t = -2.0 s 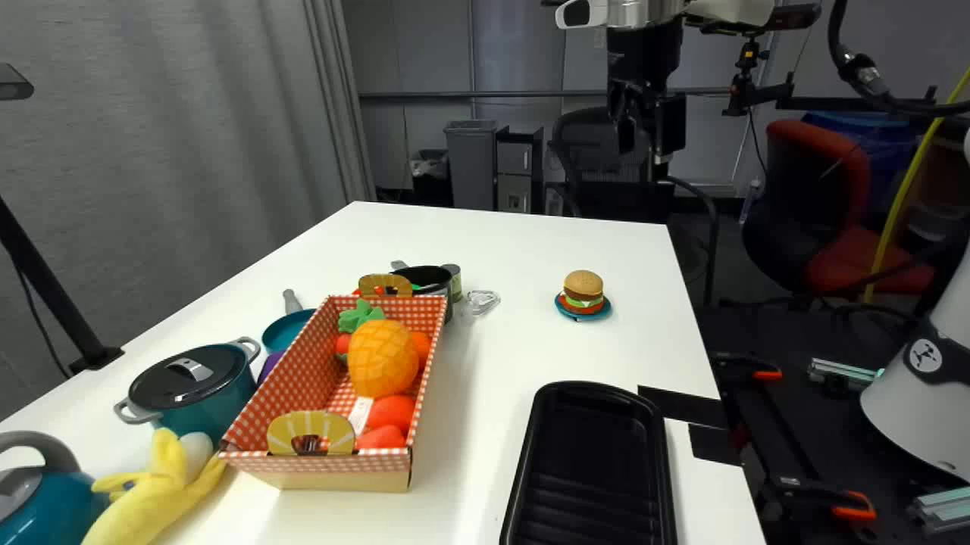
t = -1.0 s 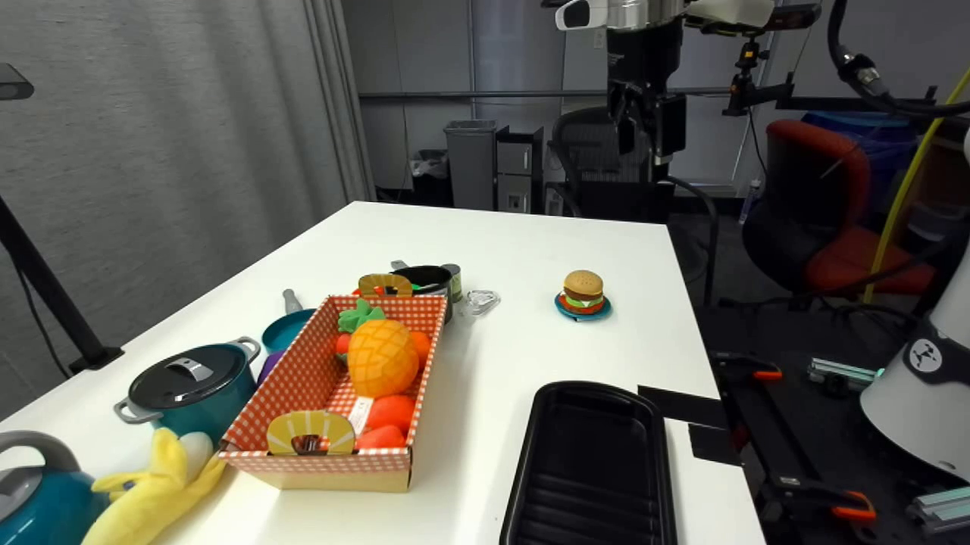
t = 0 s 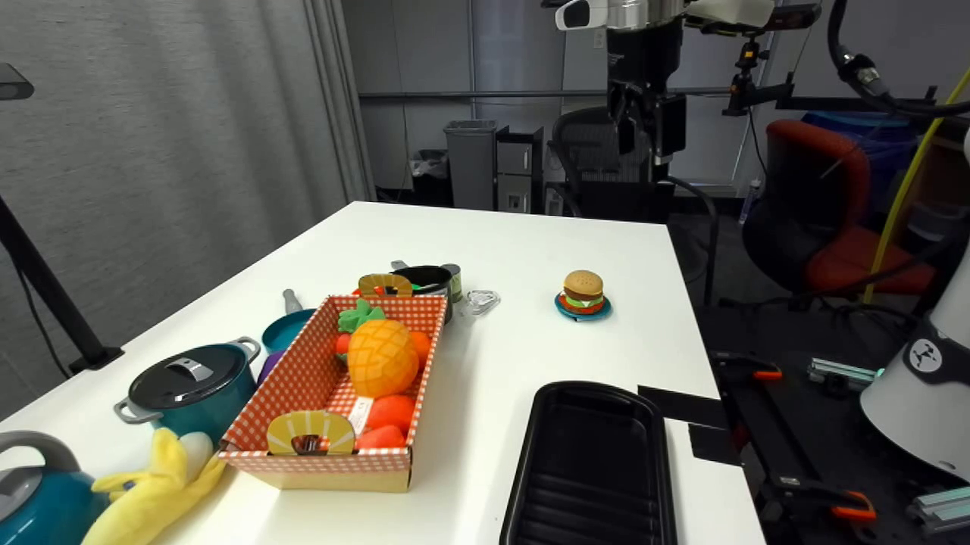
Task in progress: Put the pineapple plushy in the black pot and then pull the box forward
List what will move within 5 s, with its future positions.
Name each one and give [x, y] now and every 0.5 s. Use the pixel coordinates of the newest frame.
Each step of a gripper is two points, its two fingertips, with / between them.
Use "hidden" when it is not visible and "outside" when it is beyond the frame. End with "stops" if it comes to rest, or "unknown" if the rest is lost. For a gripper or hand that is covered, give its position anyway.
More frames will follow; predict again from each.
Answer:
gripper: [626, 151]/[655, 177] [626, 151]/[655, 177] [626, 153]/[655, 179] [599, 139]/[632, 172] [544, 122]/[580, 162] [478, 107]/[499, 151] [390, 114]/[396, 162] [350, 167]/[344, 215] [355, 216]/[341, 266] [365, 270]/[348, 324] [384, 297]/[363, 343]

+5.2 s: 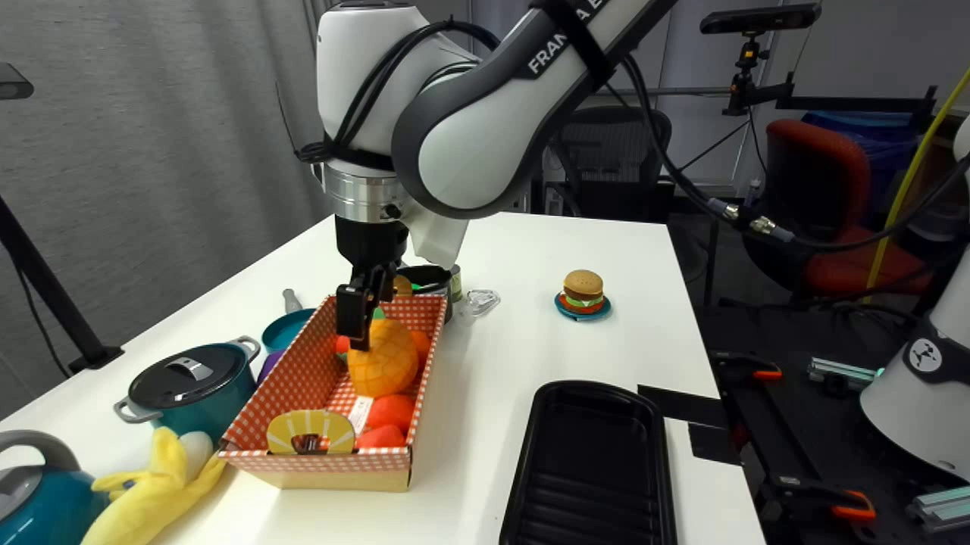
pineapple plush toy: [379, 351] [379, 351] [383, 358] [383, 361] [356, 335] [317, 294] [277, 253] [355, 227] [425, 205] [439, 215] [447, 229]
gripper: [385, 300]/[362, 344] [379, 292]/[354, 334] [384, 324]/[356, 367] [385, 347]/[363, 380] [360, 322]/[351, 335] [305, 219]/[297, 228] [261, 236]/[254, 251] [343, 204]/[336, 214] [421, 193]/[414, 201] [432, 204]/[425, 212] [440, 204]/[418, 230]

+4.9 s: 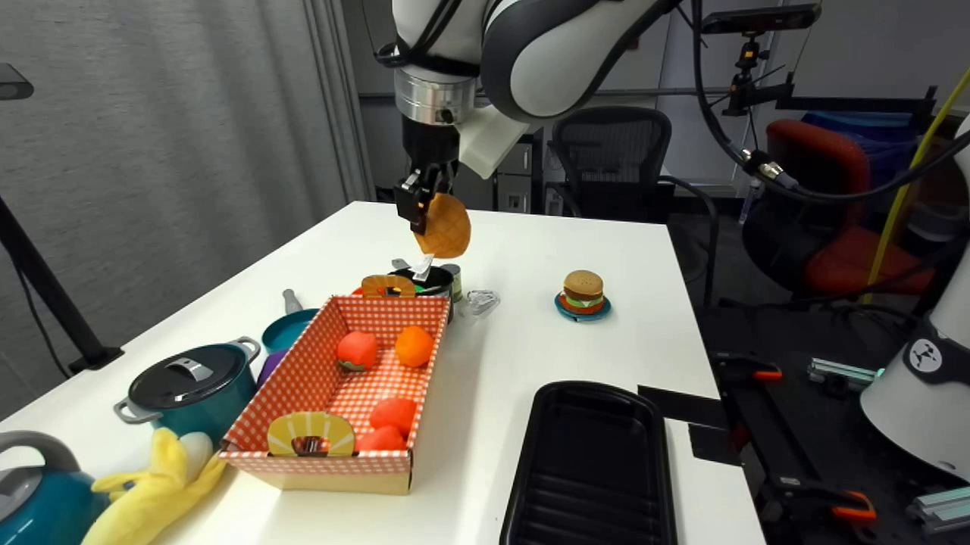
pineapple plush toy: [441, 226] [489, 249] [530, 269] stops
gripper: [439, 205]/[419, 228] [440, 200]/[414, 236] [438, 202]/[413, 238] [455, 210]/[429, 243] [490, 232]/[459, 260] [522, 244]/[489, 267] [542, 254]/[509, 277] [542, 237]/[510, 258] [533, 225]/[502, 246] [523, 233]/[493, 254] [520, 249]/[490, 271]

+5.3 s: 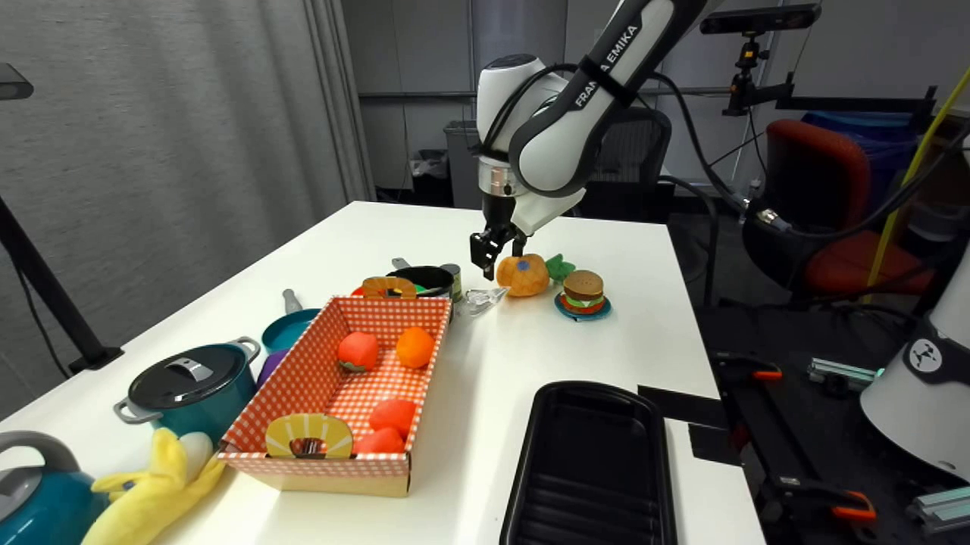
pineapple plush toy: [529, 274] [523, 275] [517, 274] [451, 236] [411, 208] [415, 248] [417, 266] stops
gripper: [517, 258]/[490, 277] [506, 268]/[496, 275] [495, 268]/[494, 269] [429, 221]/[427, 222] [394, 181]/[392, 182] [393, 187]/[382, 195] [403, 180]/[377, 204] [399, 182]/[372, 212] [383, 207]/[364, 249] [401, 229]/[384, 271] [412, 252]/[398, 289]

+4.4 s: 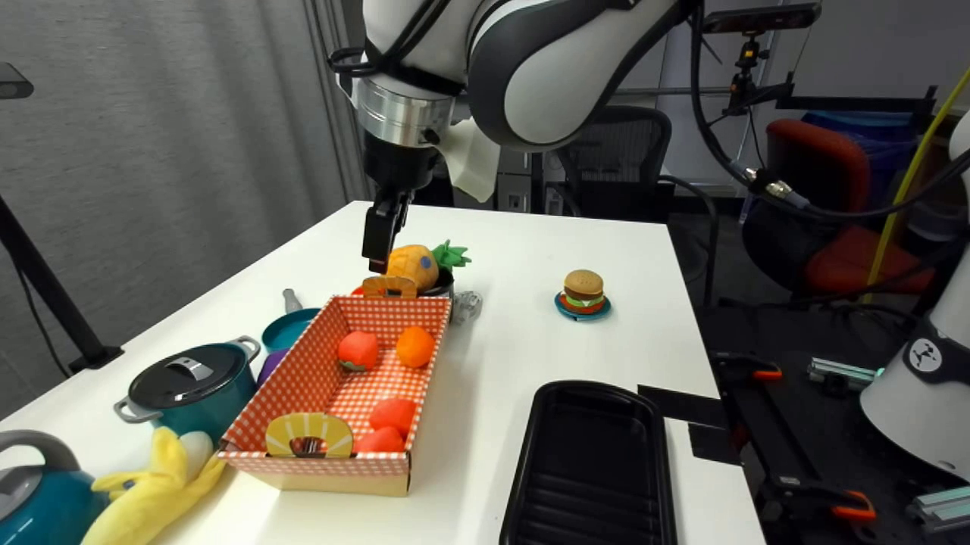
red checkered cardboard box: [343, 398] [343, 398] [343, 398] [343, 398] [343, 398] [343, 398] [340, 375] [341, 364] [342, 353] [347, 350] [358, 366]
red plush tomato: [358, 351] [358, 351] [358, 351] [358, 351] [358, 351] [358, 351] [363, 341] [367, 336] [371, 331] [377, 328] [386, 332]
red plush strawberry: [394, 419] [394, 419] [394, 419] [394, 419] [394, 419] [394, 419] [383, 389] hidden hidden hidden hidden
red plush strawberry: [380, 447] [380, 447] [380, 447] [380, 447] [380, 447] [380, 447] [371, 409] hidden hidden hidden hidden
gripper: [395, 224]/[378, 267] [414, 248]/[399, 287] [392, 254]/[385, 273] [373, 250]/[373, 251] [368, 285]/[368, 285] [389, 302]/[389, 302] [413, 300]/[413, 301] [418, 302]/[418, 302] [419, 309]/[419, 310] [420, 312]/[420, 312] [429, 322]/[429, 323]

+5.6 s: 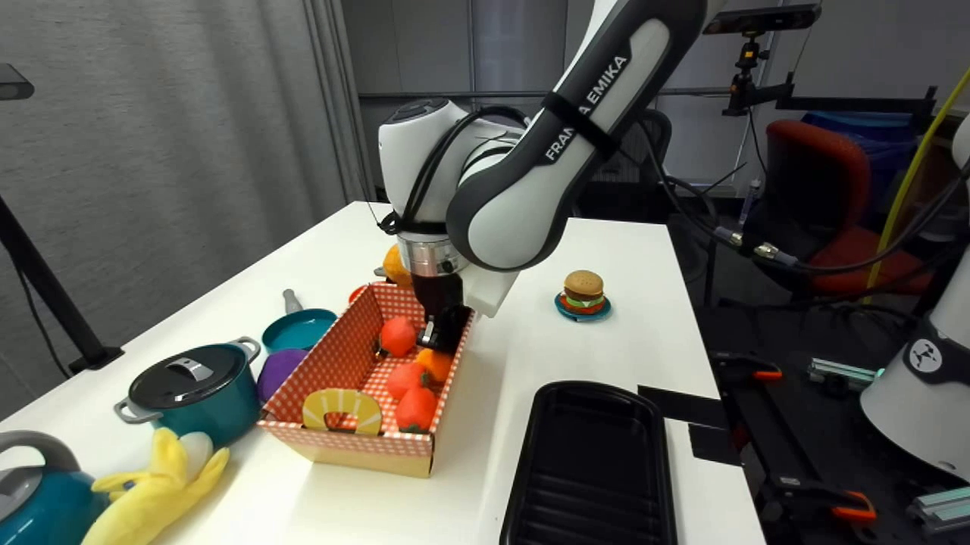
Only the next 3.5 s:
red checkered cardboard box: [373, 385] [384, 391] [438, 415] [443, 400] [449, 399] stops
red plush tomato: [397, 336] [411, 340] [467, 359] [471, 350] [480, 353] stops
toy orange: [433, 365] [448, 371] [502, 398] [501, 392] [500, 395] [493, 393] stops
red plush strawberry: [408, 381] [422, 388] [470, 418] [463, 409] [459, 409] [450, 403] [430, 403] [417, 409]
red plush strawberry: [415, 412] [426, 419] [480, 456] [465, 448] [457, 444] [454, 433] [452, 424] [452, 424]
gripper: [454, 354]/[454, 355] [468, 362]/[467, 362] [523, 390]/[522, 390] [526, 377]/[525, 378] [540, 350]/[540, 351] [545, 333]/[544, 333] [544, 306]/[531, 326] [549, 286]/[524, 327]

